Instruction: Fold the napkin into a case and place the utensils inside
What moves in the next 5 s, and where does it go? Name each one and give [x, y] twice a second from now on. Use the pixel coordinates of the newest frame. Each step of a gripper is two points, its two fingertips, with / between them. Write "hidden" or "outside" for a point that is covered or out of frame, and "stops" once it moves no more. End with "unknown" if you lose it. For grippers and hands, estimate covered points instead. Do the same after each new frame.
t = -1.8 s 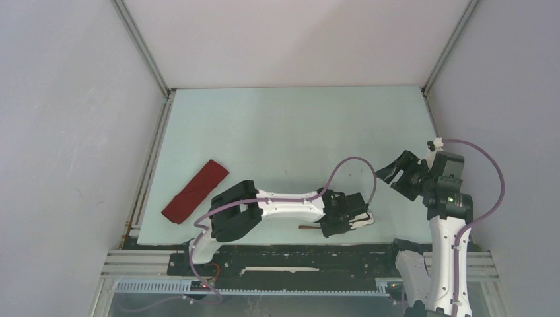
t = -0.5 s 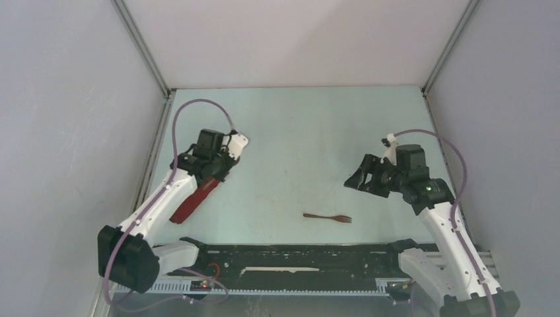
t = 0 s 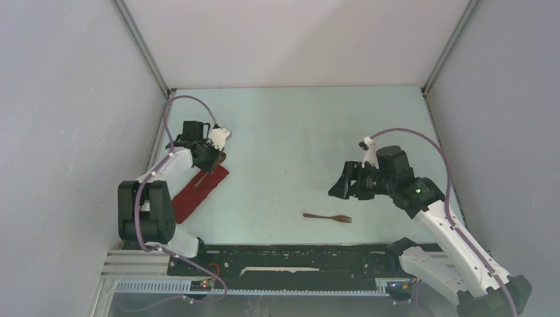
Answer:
wooden spoon: [211, 170] [208, 174] [202, 180] [197, 184] [196, 185] [196, 185] [196, 185] hidden hidden hidden hidden
robot's left gripper: [213, 167]/[213, 167] [210, 173]/[210, 173] [202, 180]/[202, 180] [196, 184]/[196, 184] [194, 181]/[195, 182] [183, 164]/[199, 172] [207, 143]/[230, 148] [252, 169]/[268, 181] [254, 171]/[271, 184] [257, 176]/[273, 191] [256, 177]/[272, 192]
robot's right gripper: [329, 193]/[344, 192] [328, 194]/[344, 193] [326, 195]/[342, 192] [326, 195]/[342, 192] [326, 195]/[342, 192] [329, 192]/[347, 191] [337, 197]/[353, 213] [339, 205]/[349, 225] [338, 208]/[345, 225] [341, 209]/[346, 223] [340, 214]/[342, 222]

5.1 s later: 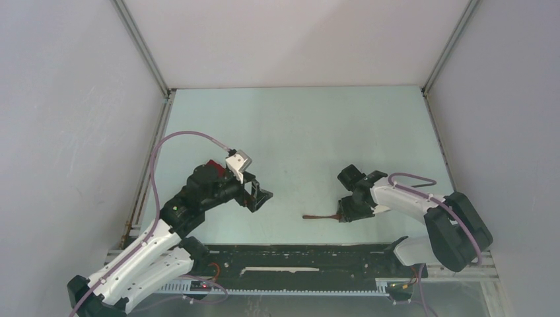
wooden fork: [326, 216] [312, 204] [298, 192] [294, 188] [296, 190] [297, 191] [297, 191] [292, 182] [251, 167] [226, 170] [222, 173]
robot's left gripper: [256, 177]/[272, 193] [263, 173]/[278, 177] [291, 181]/[295, 186] [299, 183]/[297, 187] [300, 183]/[297, 185] [300, 184]/[299, 185] [300, 184]/[300, 185] [299, 178]/[299, 178] [253, 160]/[253, 160] [222, 172]/[222, 172] [225, 170]/[225, 170]
robot's right gripper: [340, 215]/[341, 221] [329, 189]/[332, 193] [298, 171]/[300, 170] [295, 176]/[297, 174] [299, 176]/[300, 174] [299, 176]/[300, 174] [299, 176]/[300, 173] [304, 173]/[309, 167] [323, 173]/[331, 168] [324, 197]/[331, 190] [323, 202]/[330, 194]

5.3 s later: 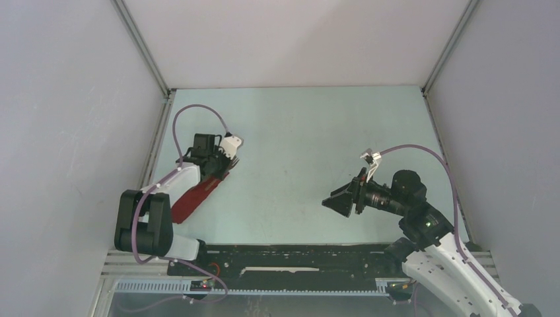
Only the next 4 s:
wooden fork: [222, 173] [222, 171] [219, 173] [214, 177] [210, 181] [203, 187] stops
robot's left gripper: [227, 170]/[227, 170] [227, 167]/[227, 167] [224, 170]/[224, 170] [219, 173]/[219, 173] [213, 186]/[213, 186] [206, 187]/[206, 187] [200, 187]/[205, 190] [198, 175]/[214, 182] [228, 126]/[253, 135]
robot's right gripper: [322, 202]/[329, 194] [321, 203]/[328, 196] [321, 204]/[328, 196] [321, 206]/[328, 198] [320, 209]/[326, 200] [320, 210]/[325, 201] [319, 210]/[325, 201] [318, 211]/[324, 201] [336, 182]/[350, 176]

